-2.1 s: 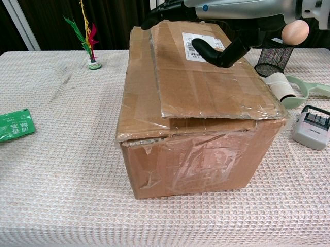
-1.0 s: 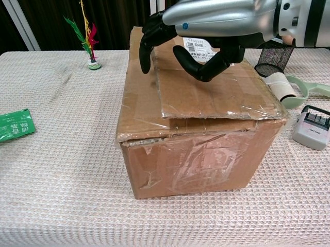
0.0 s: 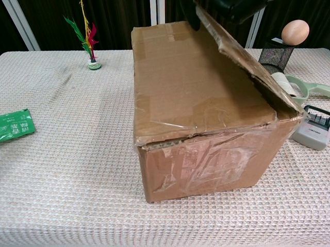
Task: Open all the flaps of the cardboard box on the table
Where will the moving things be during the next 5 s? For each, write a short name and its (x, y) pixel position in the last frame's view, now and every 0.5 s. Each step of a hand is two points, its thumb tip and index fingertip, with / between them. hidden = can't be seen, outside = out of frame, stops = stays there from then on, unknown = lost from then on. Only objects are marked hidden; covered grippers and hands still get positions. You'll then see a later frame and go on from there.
brown cardboard box: (208, 109) (214, 103) (218, 103) (215, 108) (210, 112) (210, 112) (210, 112) (210, 112) (202, 114) (199, 110) (194, 109)
left robot hand: outside outside outside outside outside (172, 21)/(200, 11) (233, 46)/(242, 32) (242, 63)/(243, 50) (238, 57)/(230, 47) (243, 40)/(233, 25) outside

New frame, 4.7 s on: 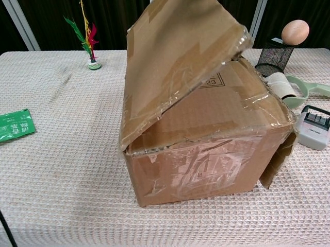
brown cardboard box: (199, 108) (190, 109) (192, 113) (196, 117) (196, 117) (196, 117) (202, 119) (209, 120) (212, 117) (212, 116) (210, 130)
left robot hand: outside outside outside outside (147, 3)/(151, 42) (167, 24)/(166, 64) (176, 20)/(171, 68) (187, 3)/(180, 38) (189, 0)/(179, 33) (180, 23)/(178, 59) (159, 99)/(174, 131)

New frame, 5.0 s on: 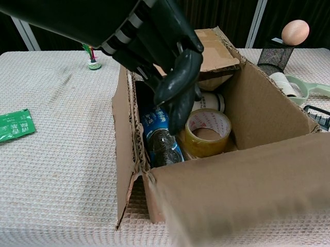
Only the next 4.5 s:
left robot hand: (159, 99)/(174, 131) (208, 28)/(192, 51) (190, 54)/(201, 23) (175, 77)/(210, 3) (172, 82)/(219, 16) (172, 62)/(215, 15) (179, 20)/(209, 0) outside outside outside

